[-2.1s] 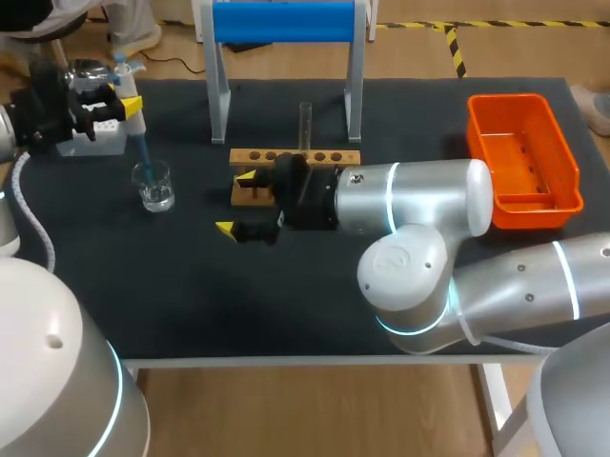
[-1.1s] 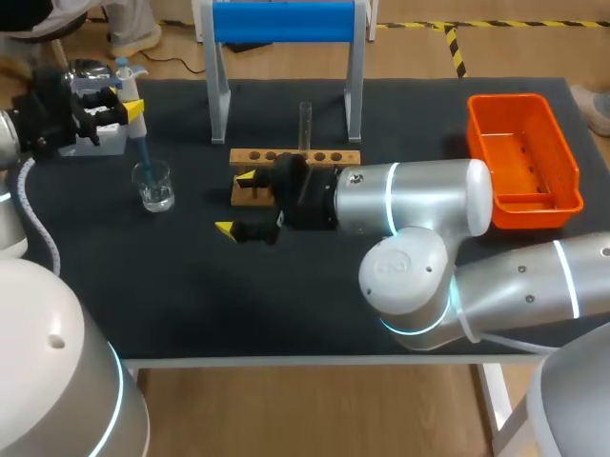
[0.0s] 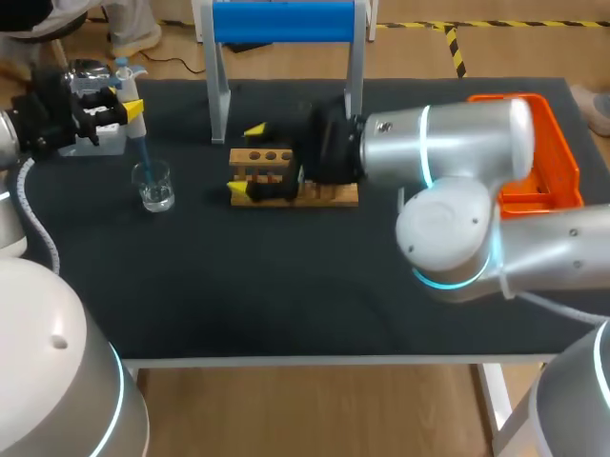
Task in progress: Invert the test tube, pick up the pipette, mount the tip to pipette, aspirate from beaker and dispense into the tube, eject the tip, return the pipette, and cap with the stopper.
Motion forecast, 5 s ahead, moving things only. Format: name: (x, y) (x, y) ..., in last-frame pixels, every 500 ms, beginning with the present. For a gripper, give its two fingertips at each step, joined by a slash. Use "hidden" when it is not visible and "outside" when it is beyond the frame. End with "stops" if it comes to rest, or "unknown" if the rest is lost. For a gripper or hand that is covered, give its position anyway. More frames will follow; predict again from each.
robot's right gripper: (227, 186)/(240, 142) (239, 131)/(244, 87) (204, 109)/(201, 70) (203, 107)/(198, 70) (184, 87)/(181, 49) (145, 62)/(144, 39) (118, 44)/(118, 44) (111, 49)/(111, 49) (108, 53)/(108, 53) (109, 58)/(109, 58) (109, 52)/(109, 52)

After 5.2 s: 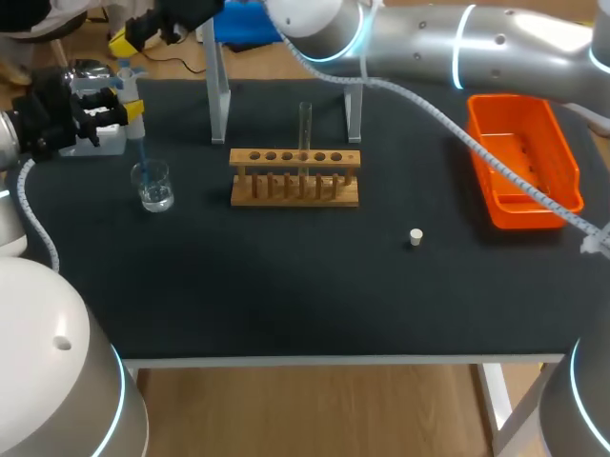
robot's right gripper: (111, 51)/(111, 51) (115, 56)/(115, 56) (114, 59)/(114, 59) (113, 65)/(113, 65) (115, 71)/(115, 71) (114, 58)/(114, 58) (156, 48)/(154, 25) (259, 60)/(253, 26) (329, 84)/(320, 50) (328, 113)/(320, 80) (326, 115)/(319, 81)

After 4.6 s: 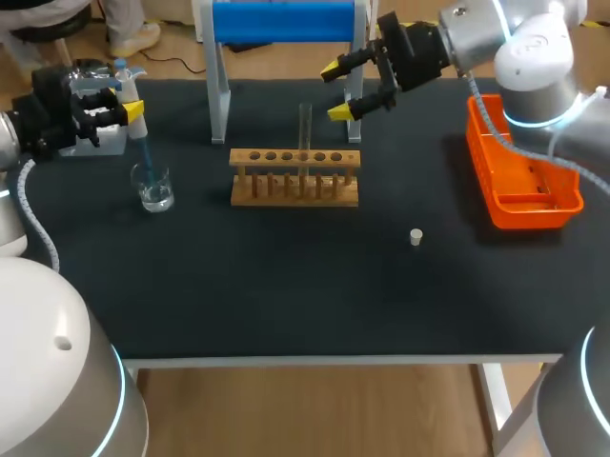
robot's right gripper: (326, 115)/(319, 81) (327, 115)/(319, 81) (324, 118)/(317, 84) (318, 127)/(311, 93) (305, 133)/(299, 100) (295, 140)/(288, 108) (290, 143)/(283, 111) stops

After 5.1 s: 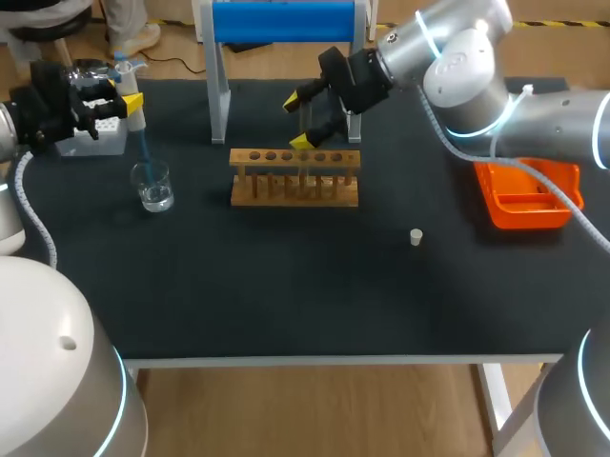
white pipette with blue tip: (133, 107) (132, 93) (136, 77) (169, 47) (201, 17) (252, 3) (295, 3) (299, 5) (302, 8) stops
robot's left gripper: (135, 87)/(141, 95) (133, 72)/(141, 81) (139, 56)/(146, 65) (161, 21)/(168, 31) outside outside outside outside stops

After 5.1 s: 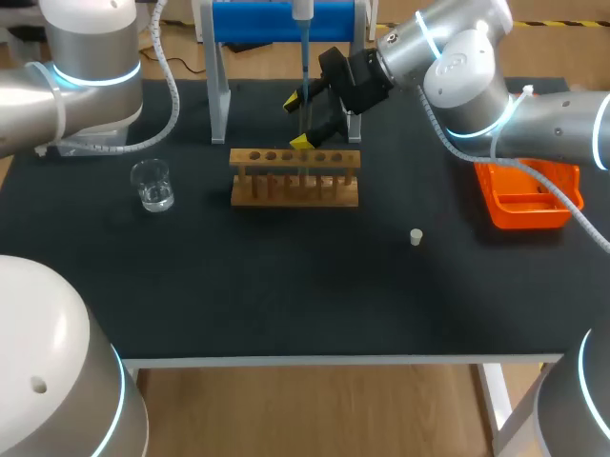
white pipette with blue tip: (303, 9) (304, 11) (300, 14) (300, 12) (300, 9) (301, 8) (303, 12) (305, 17) (302, 17) (300, 18) (300, 24)

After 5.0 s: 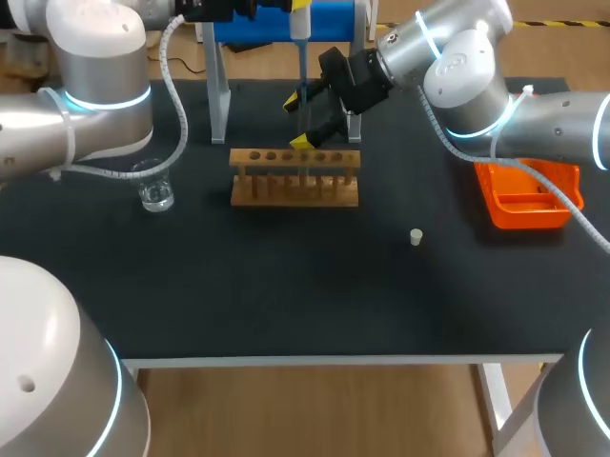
white pipette with blue tip: (300, 24) (300, 25) (299, 27) (302, 30) (303, 34) (304, 39) (302, 45) stops
robot's left gripper: outside outside outside outside outside/(317, 5) (312, 4)/(316, 11) (310, 10)/(314, 18) stops
robot's right gripper: (289, 146)/(283, 113) (289, 146)/(283, 113) (289, 146)/(283, 113) (289, 146)/(283, 113) (289, 146)/(283, 113) (289, 146)/(283, 113) (289, 146)/(283, 113) (289, 146)/(283, 113) (289, 146)/(283, 113) (295, 142)/(288, 110) (328, 124)/(322, 89)

